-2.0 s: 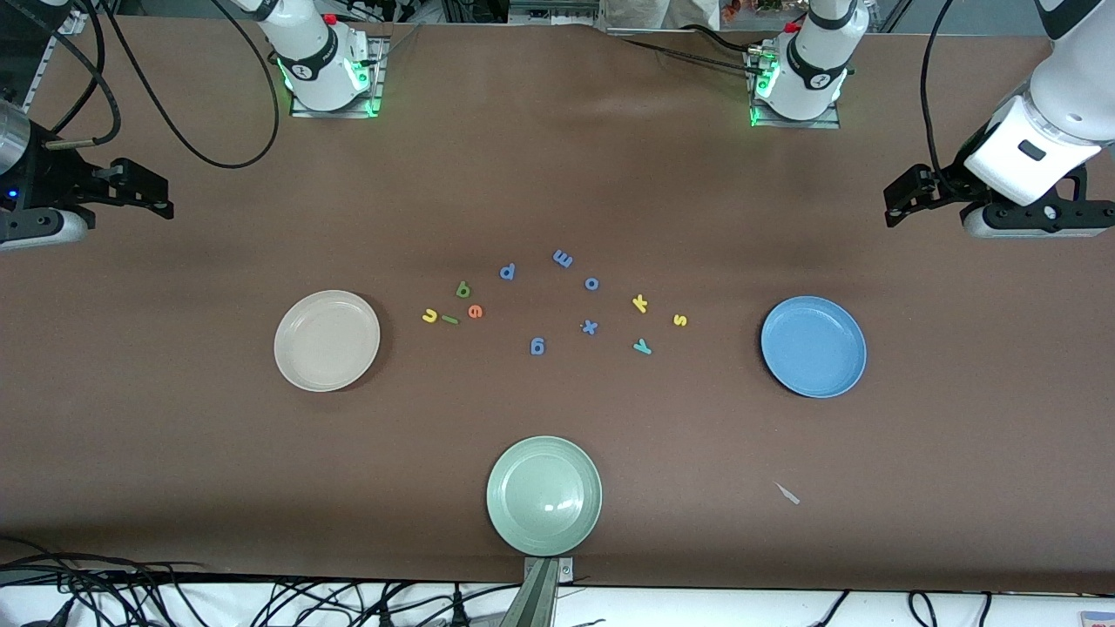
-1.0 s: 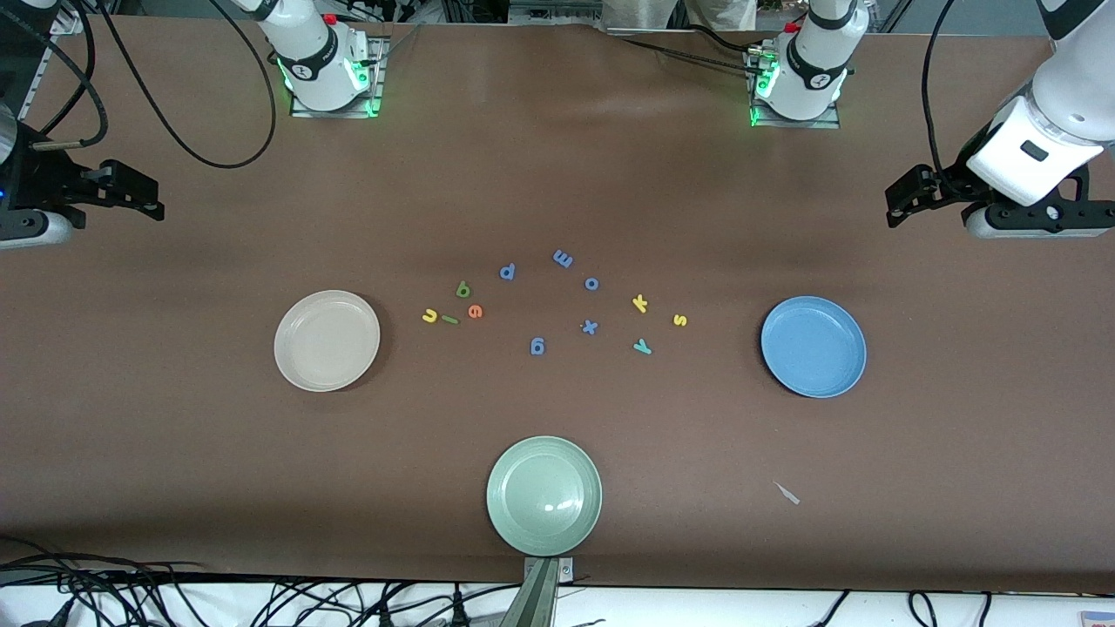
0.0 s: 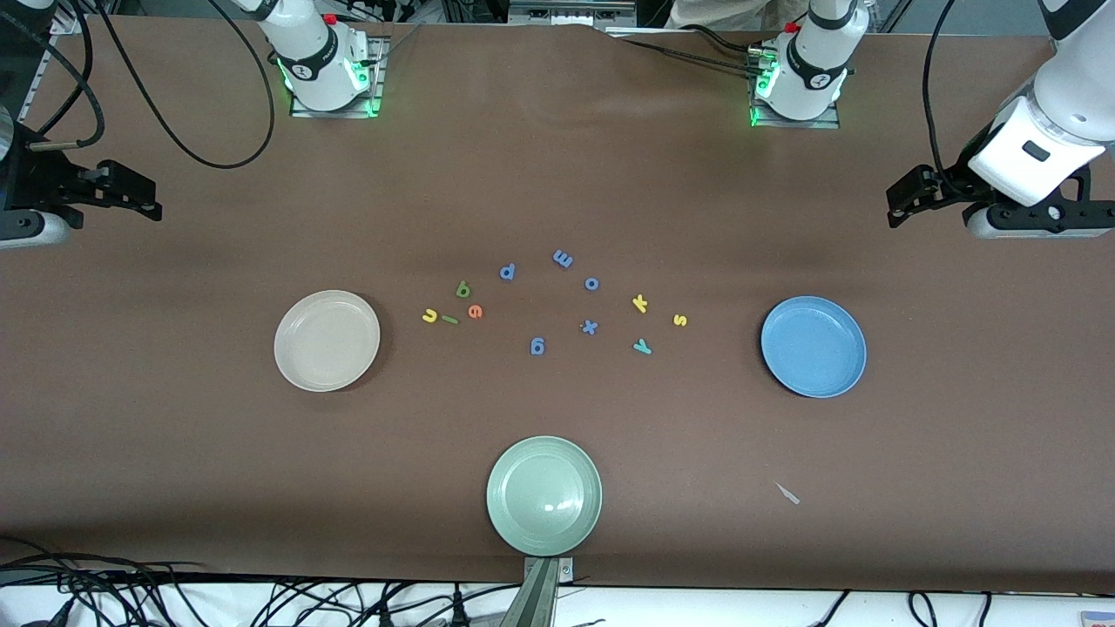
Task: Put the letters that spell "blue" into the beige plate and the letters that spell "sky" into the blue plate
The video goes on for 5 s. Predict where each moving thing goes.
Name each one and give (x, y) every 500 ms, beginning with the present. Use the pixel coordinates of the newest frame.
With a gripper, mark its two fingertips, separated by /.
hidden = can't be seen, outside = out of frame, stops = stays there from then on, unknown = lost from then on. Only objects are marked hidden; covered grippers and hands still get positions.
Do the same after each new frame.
robot's left gripper: (893, 220)/(962, 219) (900, 221)/(969, 220) (901, 221)/(969, 220) (901, 221)/(969, 219) (900, 219)/(969, 218) (859, 235)/(923, 236) (759, 258)/(817, 267) (690, 298)/(742, 288) (676, 321)/(714, 291) (669, 326)/(693, 291) (669, 324)/(686, 298)
robot's right gripper: (85, 221)/(157, 214) (85, 221)/(157, 214) (84, 223)/(156, 216) (75, 224)/(147, 218) (69, 223)/(141, 219) (69, 223)/(141, 219) (69, 223)/(141, 219) (68, 223)/(140, 219) (44, 236)/(113, 237) (93, 251)/(159, 243) (180, 288)/(241, 279)

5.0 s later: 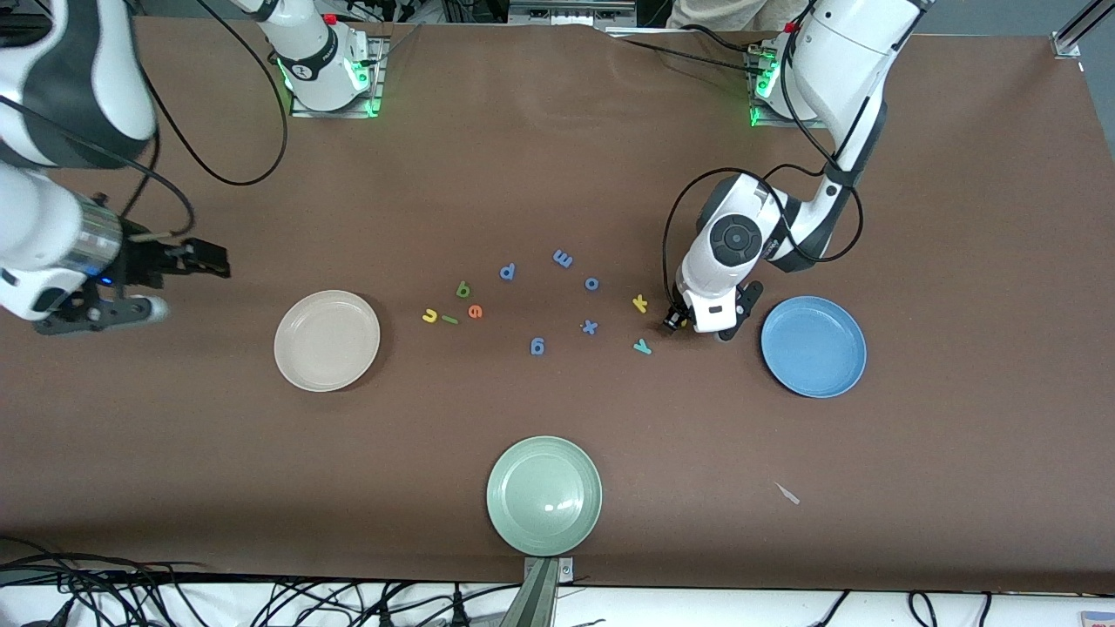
yellow letter s: (679, 320) hidden hidden hidden hidden hidden hidden (793, 347) stops
robot's left gripper: (668, 324)/(686, 297) (673, 326)/(684, 310) (675, 324)/(681, 315) (704, 328)/(711, 318) (788, 340)/(797, 332) (791, 348)/(809, 334) (710, 332)/(752, 311) (637, 300)/(680, 285) (628, 308)/(655, 296) (632, 307)/(642, 302) (662, 309)/(672, 304)
robot's right gripper: (167, 283)/(229, 273) (327, 323)/(379, 322) (383, 333)/(428, 341) (405, 325)/(448, 333) (403, 315)/(445, 323) (394, 317)/(437, 325) (394, 312)/(435, 319) (399, 313)/(432, 319) (404, 314)/(427, 319) (407, 315)/(420, 318) (359, 323)/(373, 324)

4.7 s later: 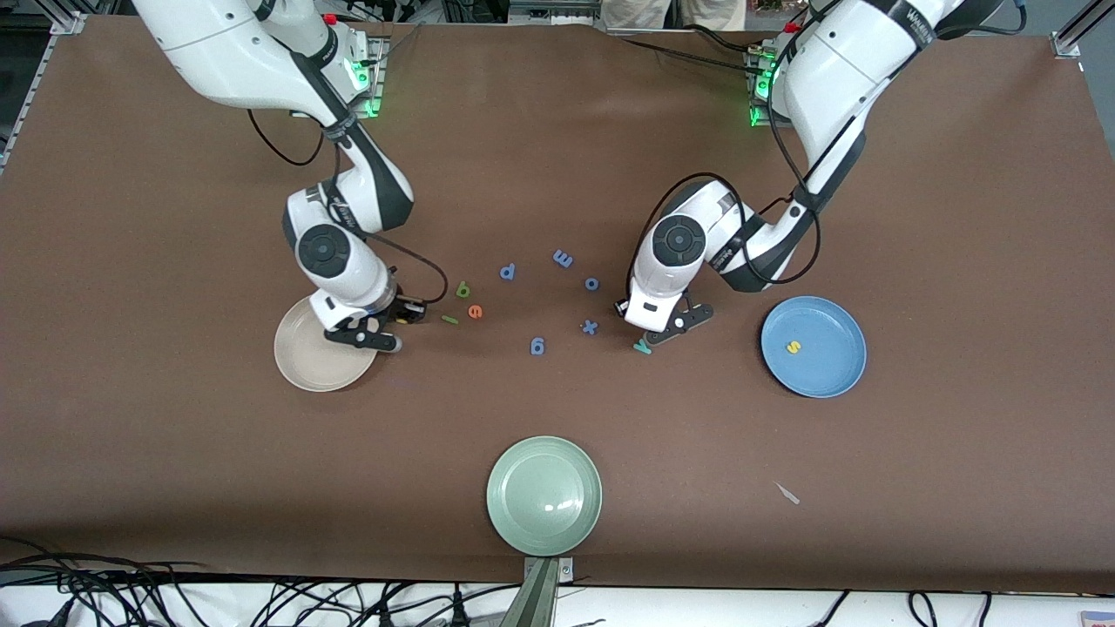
robot's left gripper: (637, 309)/(647, 304) (701, 312)/(712, 307) (801, 338)/(813, 337) (822, 340)/(840, 339) (747, 340)/(797, 342) (653, 337)/(700, 327) (627, 355)/(666, 341) (632, 354)/(659, 343) (634, 351)/(653, 343) stops
robot's right gripper: (395, 317)/(408, 320) (335, 326)/(350, 327) (325, 325)/(355, 326) (399, 314)/(430, 322) (438, 315)/(468, 323) (435, 317)/(464, 325) (433, 316)/(462, 323) (438, 320)/(456, 324) (370, 333)/(390, 335) (314, 329)/(341, 328) (385, 305)/(413, 312)

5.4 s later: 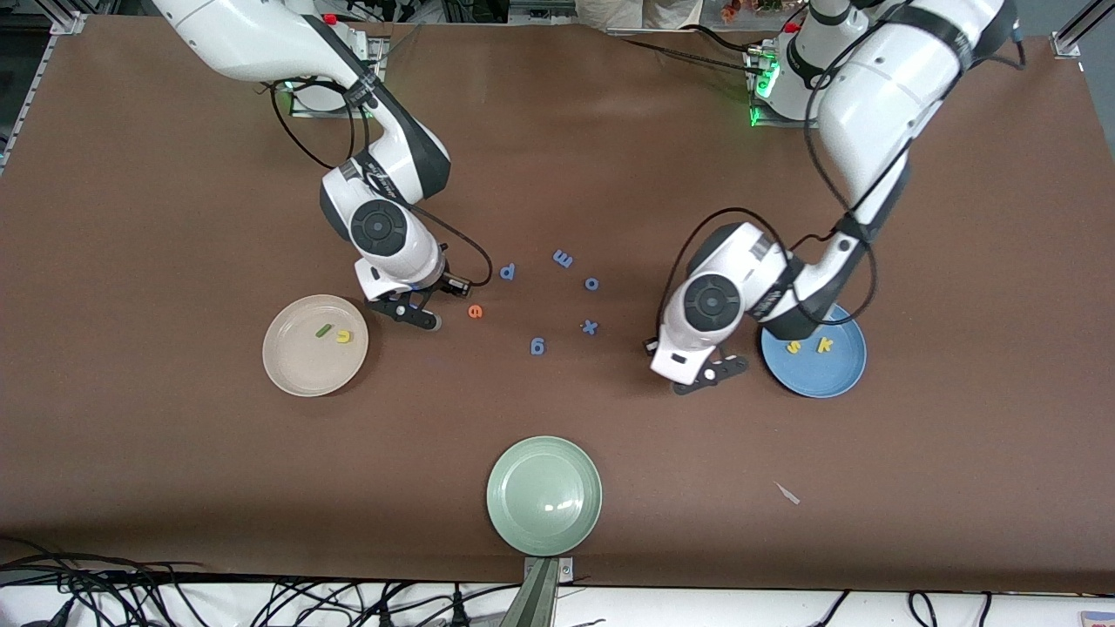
green letter b: hidden (463, 289) (463, 289) (463, 289) hidden hidden hidden (301, 355) stops
robot's left gripper: (670, 343)/(682, 338) (775, 348)/(790, 347) (802, 320)/(817, 320) (795, 314)/(843, 318) (828, 285)/(892, 289) (871, 255)/(941, 266) (897, 252)/(968, 257) (880, 237)/(948, 242) stops
robot's right gripper: (430, 283)/(456, 293) (448, 281)/(474, 290) (449, 282)/(474, 289) (452, 284)/(471, 289) (450, 289)/(463, 293) (395, 302)/(411, 304) (297, 320)/(315, 318) (341, 313)/(368, 314) (436, 323)/(461, 330) (462, 315)/(487, 323) (463, 310)/(486, 318)

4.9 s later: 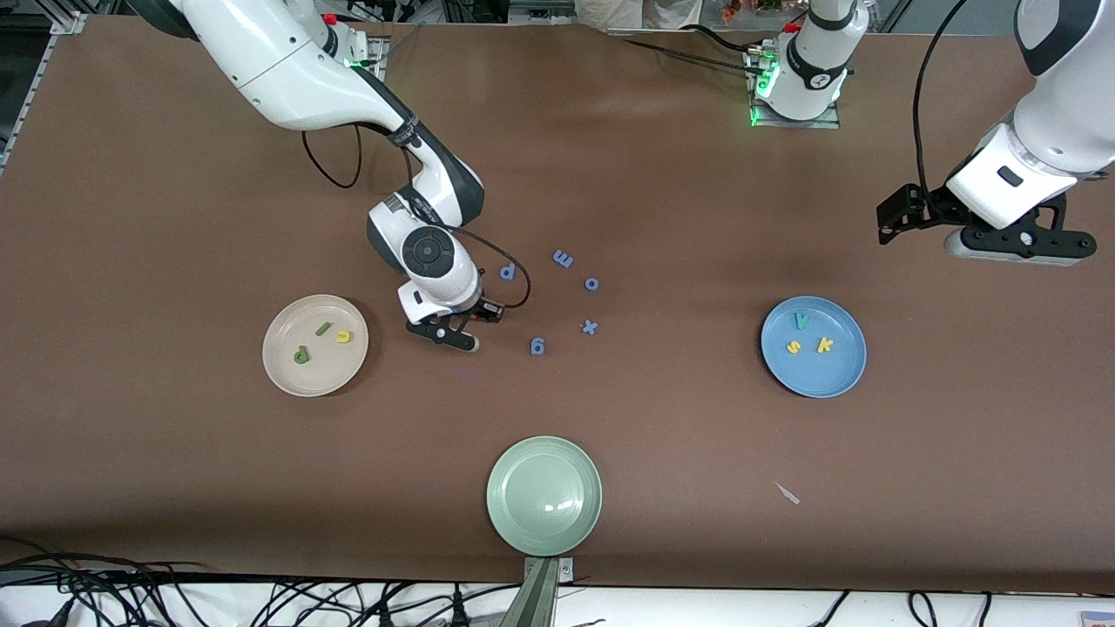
robot's right gripper: (463, 310)/(487, 318) (469, 312)/(482, 317) (397, 324)/(412, 326) (270, 312)/(291, 310) (256, 309)/(305, 306) (199, 272)/(263, 270) (110, 219)/(182, 217) (112, 214)/(185, 211) (104, 213)/(172, 212) stops

